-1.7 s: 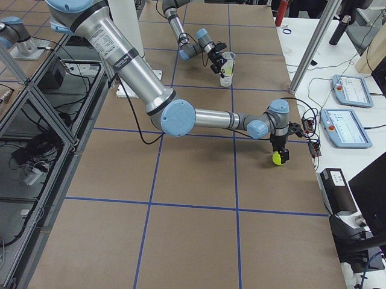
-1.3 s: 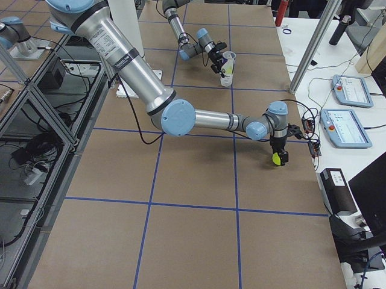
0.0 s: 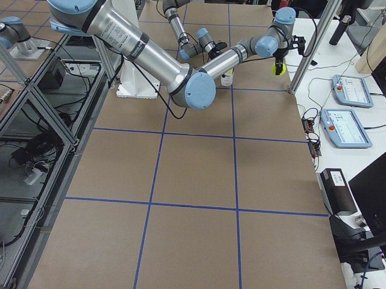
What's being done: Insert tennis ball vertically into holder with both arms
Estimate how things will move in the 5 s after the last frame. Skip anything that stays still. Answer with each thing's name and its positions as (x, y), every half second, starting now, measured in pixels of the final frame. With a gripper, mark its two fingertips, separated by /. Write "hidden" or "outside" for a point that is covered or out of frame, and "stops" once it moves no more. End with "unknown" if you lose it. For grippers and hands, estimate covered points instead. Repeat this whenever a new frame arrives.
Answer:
yellow tennis ball: (279, 69) (260, 54) (242, 40) (238, 43) (234, 46) (231, 50) (230, 54) (230, 54) (230, 55) (230, 56) (230, 59)
robot's right gripper: (277, 67)/(278, 76) (254, 33)/(252, 42) (242, 36)/(240, 45) (235, 42)/(233, 51) (232, 43)/(230, 51) (232, 43)/(229, 54) (231, 40)/(229, 52) (232, 41)/(231, 46) (232, 45)/(232, 45) (232, 52)/(232, 52) (233, 52)/(233, 52)

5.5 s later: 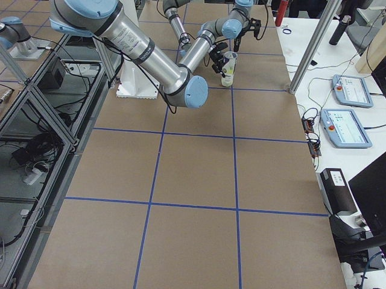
robot's left gripper: (232, 73)/(225, 77) (233, 72)/(224, 77) (233, 71)/(223, 77) (232, 71)/(223, 76) (231, 71)/(222, 76) (230, 70)/(221, 75) (228, 68)/(219, 73) (220, 60)/(210, 63) (226, 48)/(216, 51) (241, 24)/(234, 27) (245, 17)/(240, 22)
robot's right gripper: (237, 44)/(236, 51) (242, 38)/(239, 51) (245, 38)/(242, 51) (246, 40)/(243, 53) (246, 41)/(243, 54) (246, 41)/(244, 54) (246, 41)/(244, 55) (248, 44)/(246, 57) (248, 55)/(246, 69) (251, 77)/(250, 92) (246, 110)/(248, 126)

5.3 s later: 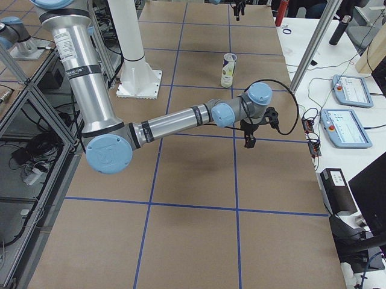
robot's left gripper: (242, 15)/(237, 20) (235, 7)/(232, 12) (225, 3)/(222, 7) outside/(219, 2) outside/(219, 1) outside/(219, 1) outside/(219, 1) outside/(219, 1) outside/(218, 0) stops
robot's right gripper: (242, 129)/(246, 146) (233, 155)/(238, 173) (228, 170)/(232, 189) (222, 162)/(225, 182) (214, 170)/(217, 190) (214, 177)/(215, 198) (216, 177)/(218, 198) (217, 177)/(220, 198) stops

